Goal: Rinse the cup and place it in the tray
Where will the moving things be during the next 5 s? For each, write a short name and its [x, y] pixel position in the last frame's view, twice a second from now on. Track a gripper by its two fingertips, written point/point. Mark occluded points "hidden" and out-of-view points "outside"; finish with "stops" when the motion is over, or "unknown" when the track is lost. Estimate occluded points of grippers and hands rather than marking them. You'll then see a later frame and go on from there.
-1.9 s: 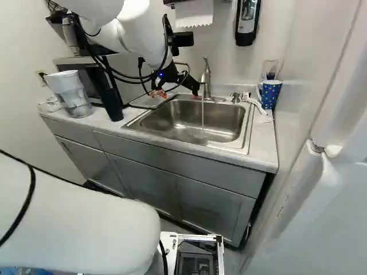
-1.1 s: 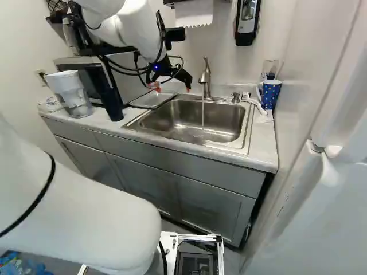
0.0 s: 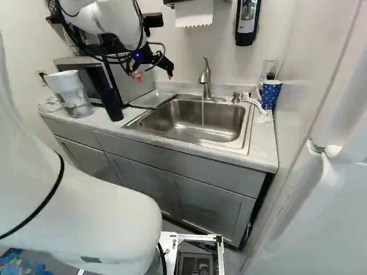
black gripper with orange tips: [139, 80]/[170, 78] [129, 72]/[161, 70] [119, 71]/[151, 69] [110, 70]/[142, 67] [100, 70]/[133, 67] [91, 71]/[124, 67] [83, 72]/[116, 67] [84, 77]/[118, 72] [84, 84]/[118, 79] [85, 90]/[118, 85] [86, 97]/[118, 91]

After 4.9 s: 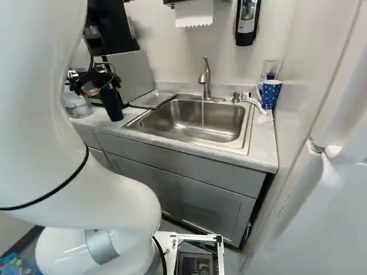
black gripper with orange tips: [85, 96]/[118, 90] [88, 100]/[120, 94] [90, 103]/[121, 98] [94, 106]/[124, 100] [97, 108]/[126, 102] [99, 109]/[127, 103] [100, 110]/[127, 103] [99, 111]/[127, 104] [100, 111]/[126, 106] [103, 111]/[123, 106] [105, 109]/[121, 105]

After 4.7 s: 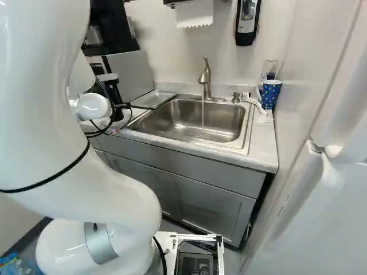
dark navy cup: [112, 105] [113, 102] [113, 99] [114, 96] [120, 93] [126, 90] [131, 87] [138, 86] [148, 85] [157, 85] [165, 89]
black gripper with orange tips: [104, 111]/[121, 107] [105, 108]/[122, 104] [106, 105]/[123, 101] [106, 102]/[123, 99] [112, 99]/[129, 96] [118, 96]/[135, 93] [123, 93]/[140, 90] [130, 92]/[147, 89] [140, 91]/[157, 88] [149, 91]/[166, 89] [156, 94]/[173, 93]

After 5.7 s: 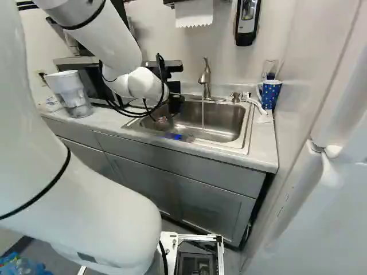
dark navy cup: [174, 97] [181, 100] [188, 103] [194, 106] [199, 105] stops
black gripper with orange tips: [166, 101]/[182, 100] [173, 104]/[189, 103] [180, 107]/[196, 106] [187, 109]/[202, 109] [191, 109]/[207, 109] stops

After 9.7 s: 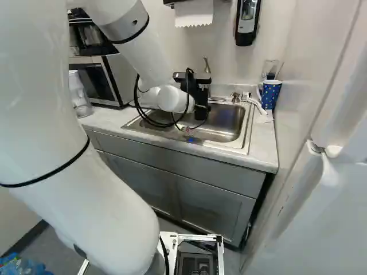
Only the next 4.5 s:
dark navy cup: [201, 105] [201, 105] [201, 105] [201, 105] [201, 105] [200, 105] [198, 104] [192, 104] [185, 101] [178, 94]
black gripper with orange tips: [193, 108]/[209, 108] [193, 108]/[209, 108] [193, 108]/[209, 108] [193, 108]/[209, 108] [193, 108]/[209, 108] [193, 108]/[208, 108] [190, 108]/[206, 108] [185, 108]/[200, 108] [177, 105]/[193, 104] [170, 98]/[186, 97]

